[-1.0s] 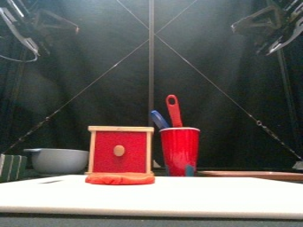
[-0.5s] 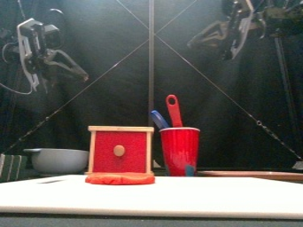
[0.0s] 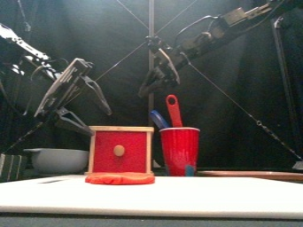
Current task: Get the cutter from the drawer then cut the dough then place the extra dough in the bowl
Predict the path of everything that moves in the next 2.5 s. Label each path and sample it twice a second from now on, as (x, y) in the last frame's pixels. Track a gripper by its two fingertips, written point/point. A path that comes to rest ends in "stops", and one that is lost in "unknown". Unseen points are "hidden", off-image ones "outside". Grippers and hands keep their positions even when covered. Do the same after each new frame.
red drawer with wooden knob: (120, 152) (120, 152) (118, 152) (117, 152) (115, 152) (113, 151)
left gripper: (110, 114)/(93, 135) (129, 133)/(110, 153) (131, 141)/(112, 159) (132, 147)/(113, 163) (127, 149)/(112, 162) (123, 151)/(111, 161)
right gripper: (139, 94)/(142, 97) (128, 127)/(133, 129) (127, 130)/(133, 132) (126, 133)/(133, 134) stops

